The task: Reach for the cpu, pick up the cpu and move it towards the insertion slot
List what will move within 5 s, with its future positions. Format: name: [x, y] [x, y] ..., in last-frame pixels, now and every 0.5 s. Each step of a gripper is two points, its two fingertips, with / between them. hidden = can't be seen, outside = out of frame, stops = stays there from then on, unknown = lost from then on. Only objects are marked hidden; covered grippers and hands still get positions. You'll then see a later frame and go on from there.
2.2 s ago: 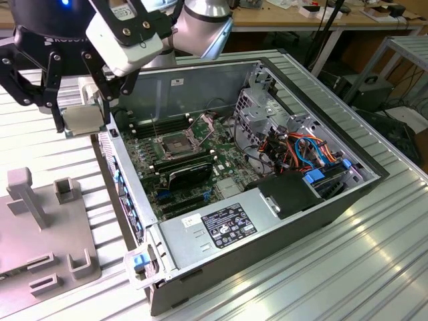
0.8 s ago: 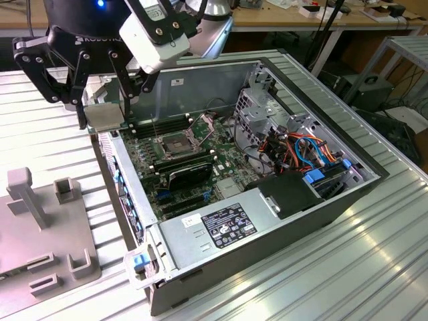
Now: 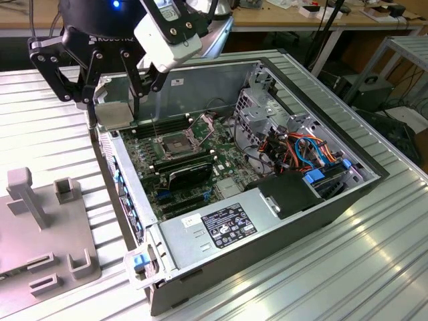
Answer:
square silver CPU chip: [114, 116] [120, 115] [126, 114] [132, 113] [138, 113] [143, 112] [150, 109] [157, 106] [164, 103] [172, 97] [179, 92]
black Robotiq gripper: [92, 126]/[136, 117] [99, 124]/[141, 116] [105, 124]/[147, 116] [112, 123]/[153, 115] [118, 122]/[159, 114] [124, 121]/[163, 113] [131, 117]/[169, 111] [139, 114]/[175, 107] [146, 110]/[181, 104] [155, 104]/[188, 99] [162, 98]/[195, 94]

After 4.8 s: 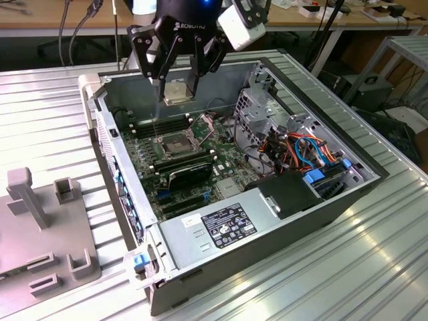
square silver CPU chip: [177, 94] [183, 89] [187, 87] [190, 85] [192, 84] [193, 83] [193, 80] [191, 75] stops
black Robotiq gripper: [160, 100]/[193, 96] [167, 96]/[198, 91] [171, 93]/[202, 89] [174, 92]/[204, 87] [176, 90]/[206, 86] [178, 89]/[208, 85] [178, 86]/[207, 82] [176, 82]/[205, 78] [176, 81]/[203, 77] stops

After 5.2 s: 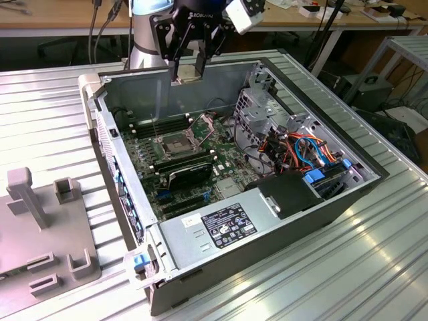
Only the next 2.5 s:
square silver CPU chip: [188, 74] [188, 72] [188, 70] [187, 67] [185, 63] [184, 63]
black Robotiq gripper: [174, 80]/[201, 76] [174, 78]/[201, 74] [174, 76]/[201, 73] [174, 73]/[200, 69] [172, 69]/[198, 66] [171, 69]/[197, 65]

